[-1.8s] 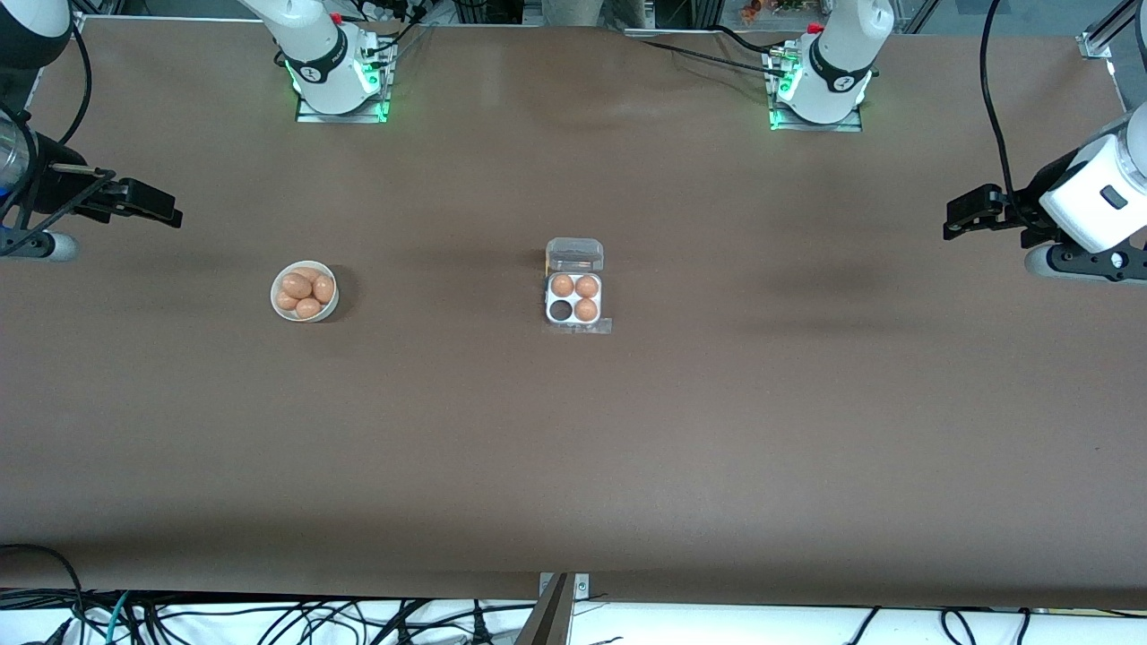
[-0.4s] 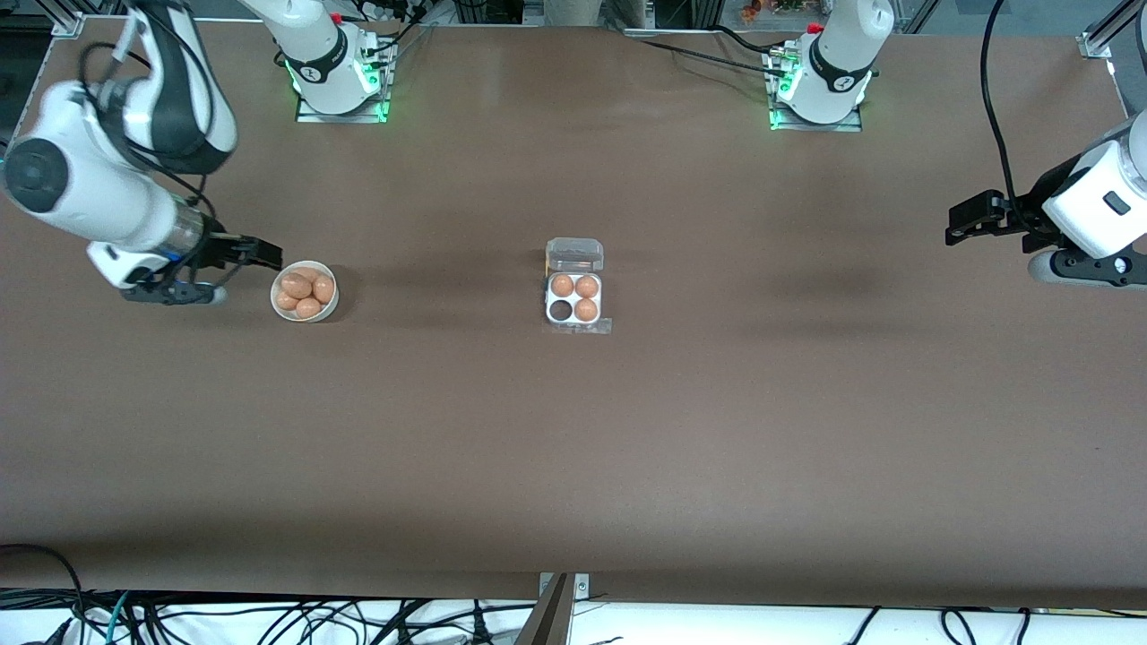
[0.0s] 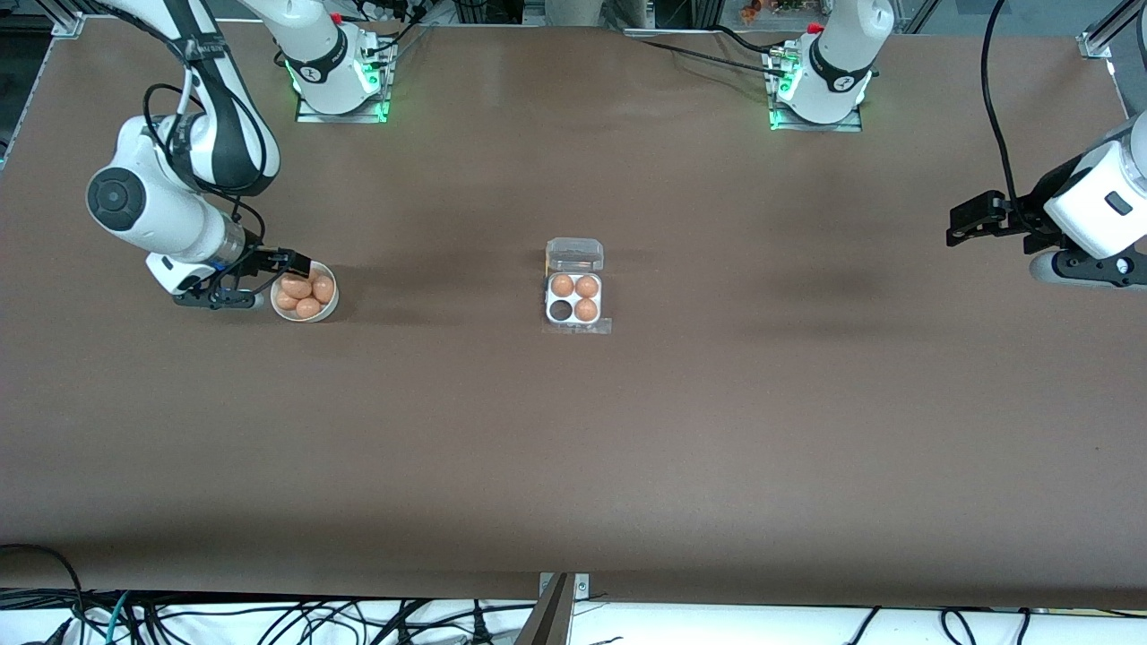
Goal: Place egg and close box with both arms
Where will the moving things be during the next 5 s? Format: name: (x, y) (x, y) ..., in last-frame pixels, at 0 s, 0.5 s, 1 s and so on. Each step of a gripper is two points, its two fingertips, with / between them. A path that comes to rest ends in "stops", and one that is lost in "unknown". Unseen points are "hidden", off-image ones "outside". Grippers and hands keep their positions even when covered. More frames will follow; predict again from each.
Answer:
brown egg: (296, 285) (296, 285) (296, 285) (296, 285) (291, 288) (212, 259) (147, 222) (359, 273) (499, 312) (554, 312) (556, 311)
robot's right gripper: (256, 271)/(303, 273) (266, 277)/(312, 279) (274, 281)/(314, 283) (284, 284)/(307, 285) (279, 284)/(302, 285) (208, 256)/(236, 257) (141, 220)/(174, 222) (343, 268)/(374, 272) (486, 307)/(514, 309) (539, 309)/(564, 311) (548, 313)/(572, 316)

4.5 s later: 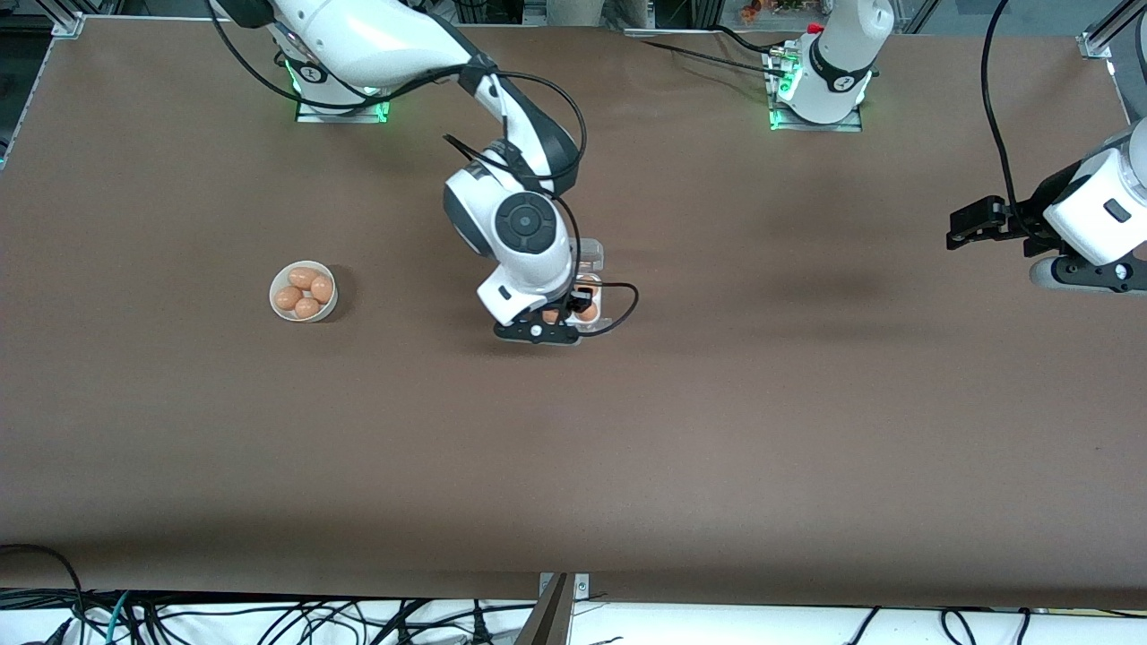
clear plastic egg box lid: (573, 254) (573, 254) (573, 254) (573, 254) (573, 254) (573, 254) (573, 254) hidden (573, 290) stops
robot's left gripper: (952, 242)/(1023, 248) (951, 242)/(1022, 248) (932, 242)/(1003, 250) (917, 240)/(987, 250) (761, 203)/(796, 207) (663, 186)/(664, 186) (607, 198)/(608, 198) (587, 204)/(587, 204) (580, 241)/(580, 240) (602, 280)/(612, 277) (762, 323)/(821, 317)
robot's right gripper: (539, 309)/(564, 311) (548, 313)/(572, 316) (542, 311)/(576, 315) (530, 310)/(578, 317) (441, 305)/(497, 312) (306, 297)/(368, 303) (195, 280)/(260, 284) (142, 266)/(206, 268) (135, 261)/(199, 262) (127, 253)/(192, 252) (123, 250)/(188, 249)

